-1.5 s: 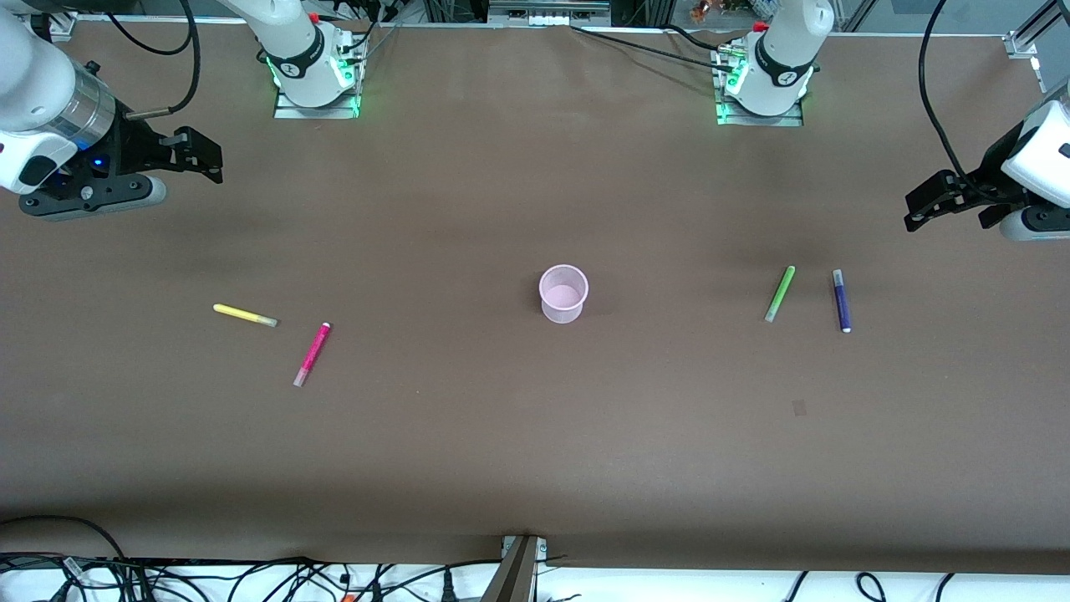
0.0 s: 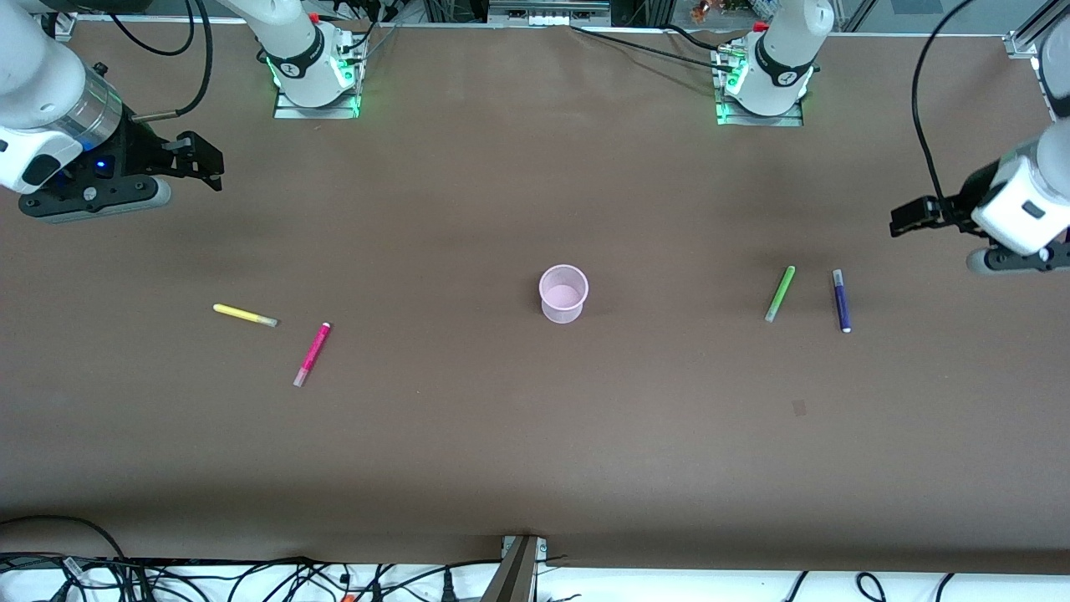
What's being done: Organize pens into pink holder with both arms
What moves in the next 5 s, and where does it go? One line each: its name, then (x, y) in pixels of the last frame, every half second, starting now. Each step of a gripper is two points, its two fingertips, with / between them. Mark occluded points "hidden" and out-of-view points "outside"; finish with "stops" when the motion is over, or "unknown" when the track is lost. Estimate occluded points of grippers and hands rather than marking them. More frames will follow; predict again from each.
purple pen: (841, 301) (841, 301) (841, 301) (841, 301) (841, 301) (837, 305) (859, 301) (855, 298) (721, 307) (620, 304) (547, 297)
robot's left gripper: (893, 230)/(955, 226) (867, 291)/(919, 287) (834, 313)/(883, 315) (822, 322)/(867, 328) (832, 319)/(855, 321) (828, 315)/(836, 316) (851, 317)/(860, 318) (846, 314)/(855, 316) (717, 313)/(725, 319) (576, 306)/(582, 315) (530, 299)/(535, 308)
robot's right gripper: (146, 197)/(215, 187) (145, 201)/(214, 190) (141, 208)/(212, 197) (138, 211)/(209, 201) (144, 210)/(213, 200) (146, 210)/(214, 200) (145, 211)/(214, 200) (148, 219)/(216, 208) (170, 256)/(233, 247) (205, 284)/(261, 277) (257, 316)/(305, 318)

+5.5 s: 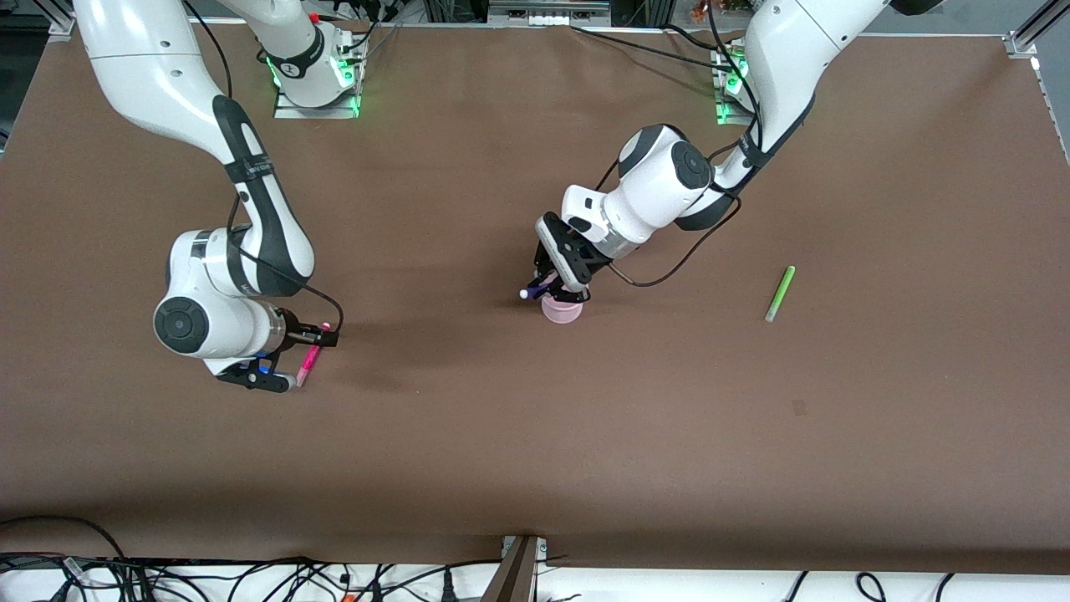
pink pen: (313, 355) (313, 355) (313, 355) (313, 355) (322, 352) (333, 348) (401, 323) (497, 292) (547, 283) (587, 276) (589, 276)
robot's left gripper: (531, 289)/(535, 297) (531, 281)/(546, 309) (536, 282)/(565, 324) (528, 281)/(561, 324) (539, 272)/(570, 317) (609, 263)/(641, 305) (755, 261)/(798, 299) (846, 231)/(907, 263) (916, 246)/(992, 261) (923, 233)/(991, 234) (921, 215)/(988, 212)
robot's right gripper: (288, 328)/(330, 337) (298, 324)/(333, 333) (307, 323)/(333, 331) (318, 325)/(327, 328) (327, 322)/(334, 325) (344, 312)/(351, 315) (419, 288)/(425, 293) (523, 264)/(527, 271) (617, 242)/(619, 251) (611, 264)/(613, 273) (617, 269)/(617, 278)

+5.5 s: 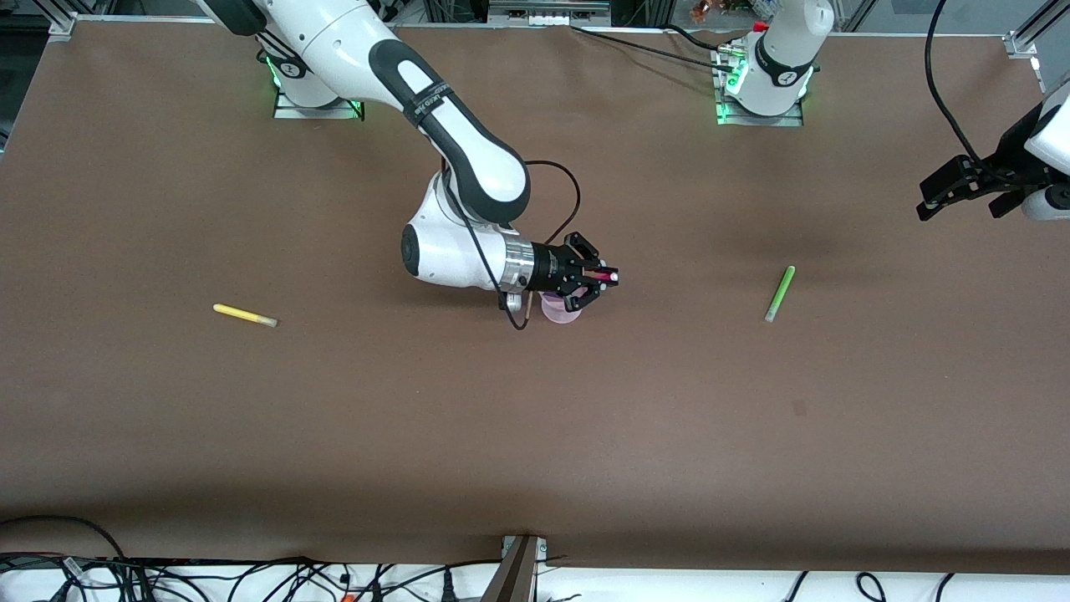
pink pen: (590, 276) (584, 278) (578, 279) (576, 285) (573, 290) stops
robot's left gripper: (920, 214)/(987, 212) (913, 207)/(979, 205) (905, 207)/(971, 206) (896, 207)/(962, 205) (897, 207)/(964, 205) (899, 207)/(966, 205) (901, 207)/(967, 205) (901, 207)/(967, 205) (896, 207)/(962, 205) (892, 198)/(959, 197) (886, 190)/(954, 190)
robot's right gripper: (614, 273)/(614, 282) (610, 272)/(611, 281) (602, 274)/(603, 283) (605, 271)/(605, 280) (601, 272)/(602, 281) (593, 263)/(598, 297) (577, 265)/(586, 310) (518, 264)/(536, 309) (408, 251)/(438, 283) (314, 230)/(360, 239) (212, 237)/(269, 224)

